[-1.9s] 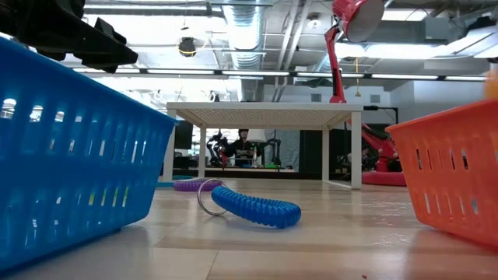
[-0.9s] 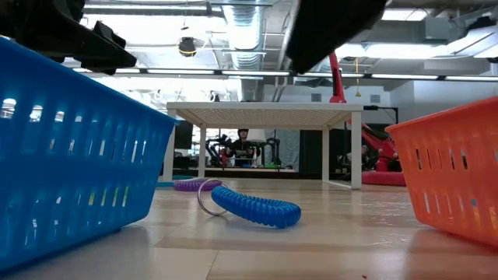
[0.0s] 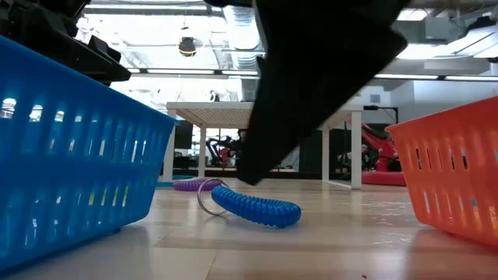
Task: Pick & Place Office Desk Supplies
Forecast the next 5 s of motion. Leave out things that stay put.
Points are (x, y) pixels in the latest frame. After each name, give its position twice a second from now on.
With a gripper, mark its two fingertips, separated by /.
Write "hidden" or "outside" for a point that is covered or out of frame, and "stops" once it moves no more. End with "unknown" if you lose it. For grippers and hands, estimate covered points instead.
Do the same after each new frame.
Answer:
blue coil keychain: (252, 205) (245, 205) (237, 205) (274, 132) hidden hidden hidden hidden hidden hidden hidden
robot's left gripper: (129, 76)/(112, 70) (129, 76)/(112, 70) (129, 76)/(112, 70) (129, 76)/(112, 70) (129, 76)/(112, 70) (129, 76)/(112, 70) (126, 76)/(107, 69) (126, 76)/(107, 69) (125, 80)/(106, 75) (121, 93)/(102, 89) (120, 95)/(101, 91)
robot's right gripper: (257, 162)/(258, 162) (235, 164)/(241, 168) (249, 226)/(252, 221) (288, 141)/(288, 141) outside outside outside (279, 6)/(276, 11) (205, 92)/(204, 94) (183, 121)/(190, 122) (204, 166)/(211, 160)

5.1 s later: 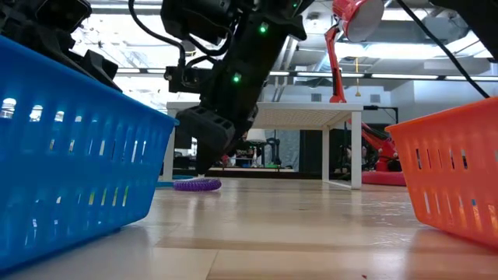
purple coil keychain: (198, 185) (203, 156) (209, 128) (212, 110) hidden hidden (464, 205) (462, 206) (459, 206) stops
robot's left gripper: (120, 95)/(101, 91) (121, 94)/(102, 90) (121, 93)/(102, 89) (121, 92)/(103, 87) (124, 84)/(106, 78) (124, 84)/(106, 78) (124, 85)/(105, 79) (124, 85)/(105, 79) (108, 111)/(87, 106) (94, 155)/(64, 155) (124, 193)/(92, 202)
robot's right gripper: (204, 166)/(211, 160) (209, 185)/(216, 179) (210, 183)/(211, 182) (259, 49)/(259, 49) outside (496, 92)/(496, 92) outside (438, 49)/(428, 57) outside outside outside

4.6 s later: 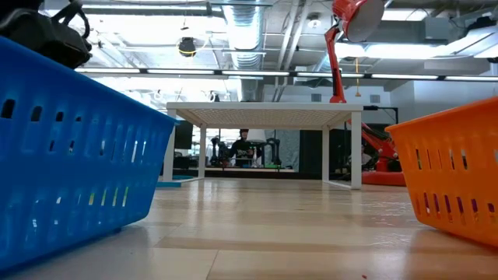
green coil keychain: (107, 197) (107, 197) (107, 197) (134, 67) (163, 11) (194, 3) (211, 0) (214, 0) (232, 2) (314, 10) (465, 15)
robot's left gripper: (102, 158)/(70, 161) (125, 201)/(96, 209) (129, 197)/(127, 197) (156, 61)/(155, 61) outside outside outside outside outside outside (173, 4)/outside

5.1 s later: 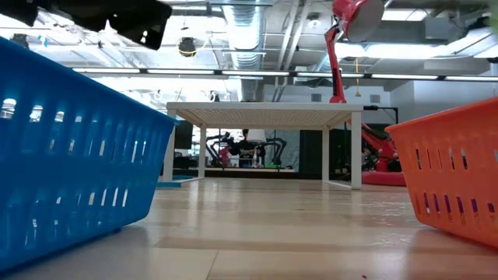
white metal shelf: (263, 132) (263, 132) (263, 132) (263, 132) (263, 132) (263, 132) (263, 132) (264, 132) (268, 132) (273, 132) (275, 132)
robot's left gripper: (168, 12)/(149, 0) (164, 57)/(148, 50) (158, 70)/(143, 64) (104, 158)/(93, 157) (132, 107)/(137, 107) (146, 100)/(152, 99) (161, 146)/(166, 146) (153, 156)/(159, 152) (161, 167)/(167, 163) (168, 180)/(173, 176) (166, 183)/(167, 183)

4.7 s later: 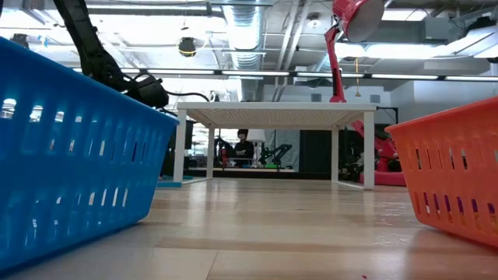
robot's left gripper: (167, 181)/(172, 179) (166, 181)/(166, 181) (146, 158)/(146, 158) (128, 130)/(128, 130) (101, 85)/(101, 85) (67, 78)/(67, 78) (98, 47)/(64, 16) (119, 64)/(86, 35) (130, 138)/(121, 137) (140, 116)/(130, 109) (138, 75)/(125, 61)
robot's right gripper: outside outside outside outside outside outside outside outside outside (485, 96)/(490, 90) (488, 151)/(493, 153)

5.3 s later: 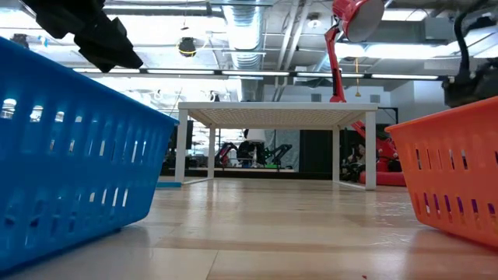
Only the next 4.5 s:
teal plastic ring: hidden hidden (377, 69) (295, 35) (238, 9) (242, 5) (234, 3) (232, 10) (211, 34) (85, 19)
robot's left gripper: (140, 66)/(126, 50) (139, 64)/(124, 47) (154, 34)/(138, 14) outside outside outside outside outside outside outside
robot's right gripper: outside outside (401, 100)/(401, 100) (292, 21)/(292, 21) outside outside outside outside outside outside

